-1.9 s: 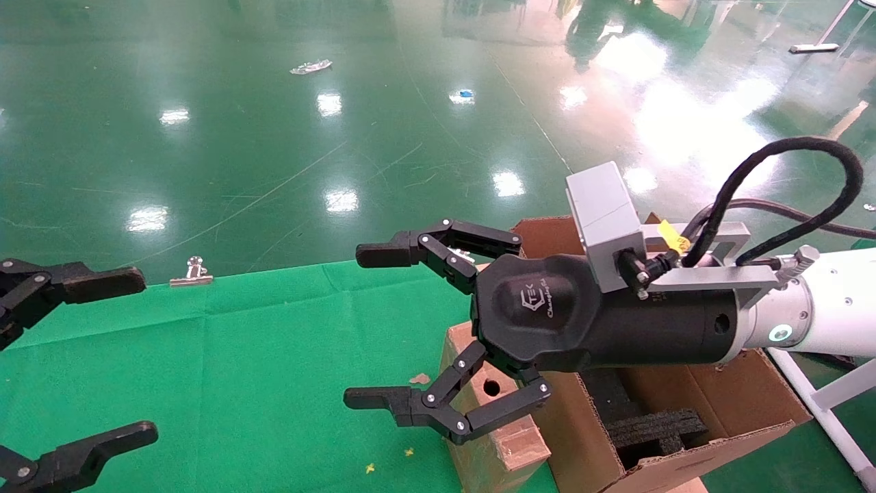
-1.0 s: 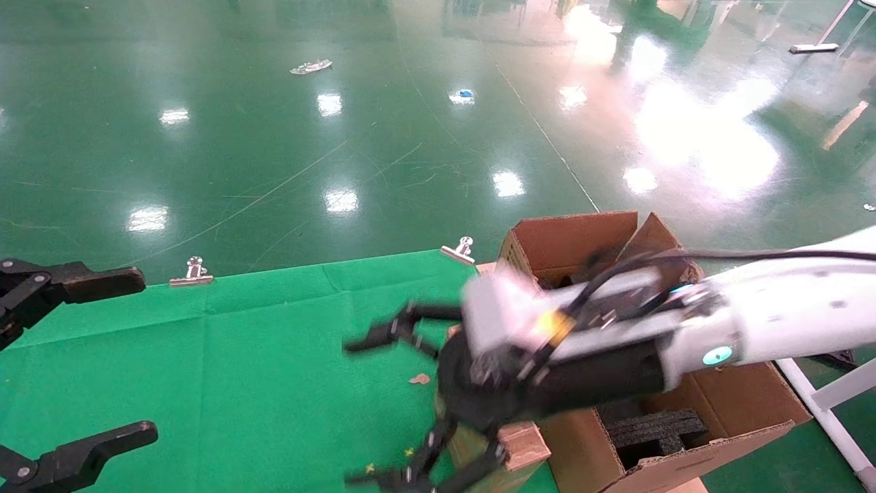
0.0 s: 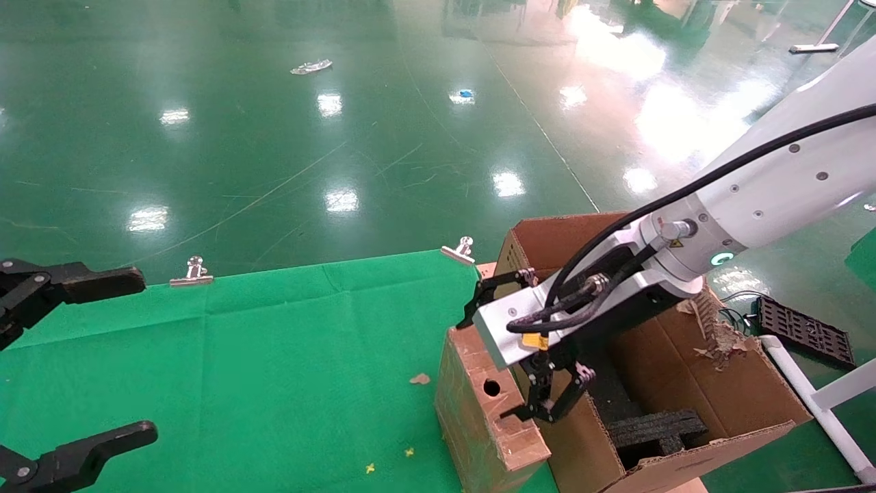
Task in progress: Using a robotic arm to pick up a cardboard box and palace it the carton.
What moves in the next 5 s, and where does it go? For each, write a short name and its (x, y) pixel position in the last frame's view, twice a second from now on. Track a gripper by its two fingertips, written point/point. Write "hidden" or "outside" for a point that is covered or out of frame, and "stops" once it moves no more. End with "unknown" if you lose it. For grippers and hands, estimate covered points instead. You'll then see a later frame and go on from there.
small brown cardboard box: (489, 409) (489, 409) (489, 409) (489, 409) (489, 409) (500, 409) (502, 409) (523, 229) (585, 178) (684, 297) (673, 318)
robot's left gripper: outside/(31, 346) outside/(31, 346) outside/(31, 346) outside/(31, 346) outside/(31, 346) outside/(33, 348) (55, 475)/(50, 358) (73, 434)/(70, 382) (76, 413)/(75, 400) (76, 410)/(76, 402) (76, 421)/(74, 393)
robot's right gripper: (498, 410)/(465, 343) (516, 420)/(479, 354) (513, 389)/(511, 326) (488, 422)/(508, 371) (488, 440)/(509, 390) (502, 445)/(519, 396) (510, 430)/(522, 396) (476, 302)/(483, 290) (617, 203)/(624, 198) (689, 303)/(698, 301) (704, 329)/(713, 327)

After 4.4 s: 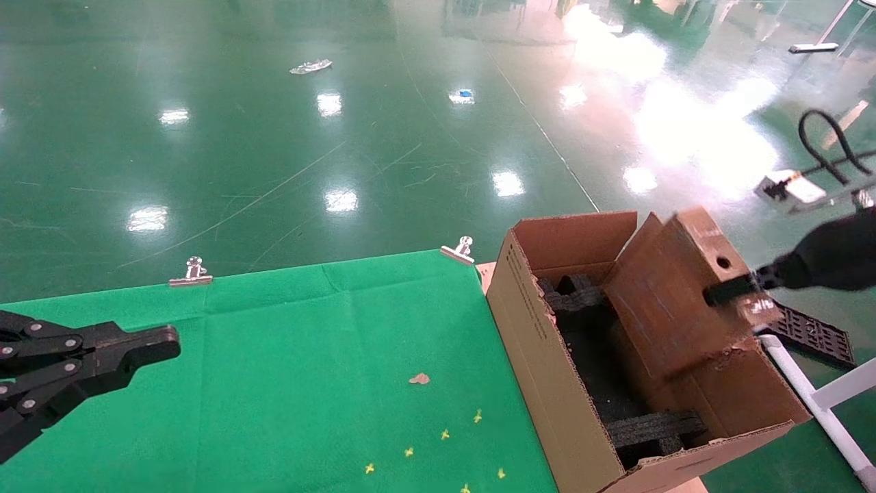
small brown cardboard box: (686, 293) (675, 314) (665, 334) (655, 351) (649, 355) (650, 353) (648, 360) (637, 369) (628, 373) stops
robot's left gripper: (76, 410)/(76, 403) (76, 417)/(74, 396) (69, 448)/(64, 373) (48, 486)/(42, 353) outside/(32, 347) stops
robot's right gripper: (682, 289)/(691, 286) (703, 327)/(713, 325) (688, 341)/(696, 340) (654, 369)/(659, 368) (647, 371)/(652, 369) (654, 365)/(661, 363) (647, 335)/(666, 329) (641, 227)/(675, 214) (617, 171)/(655, 153) (517, 198)/(546, 173) (439, 237)/(462, 197)

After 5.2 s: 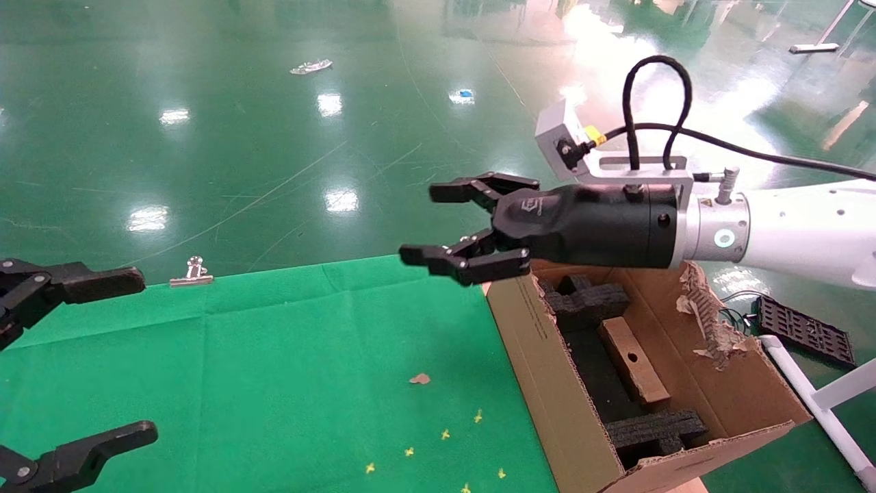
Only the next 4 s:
robot's right gripper: (415, 257)/(435, 209) (374, 341)/(384, 255) (364, 417)/(366, 298) (365, 405)/(368, 291) stops

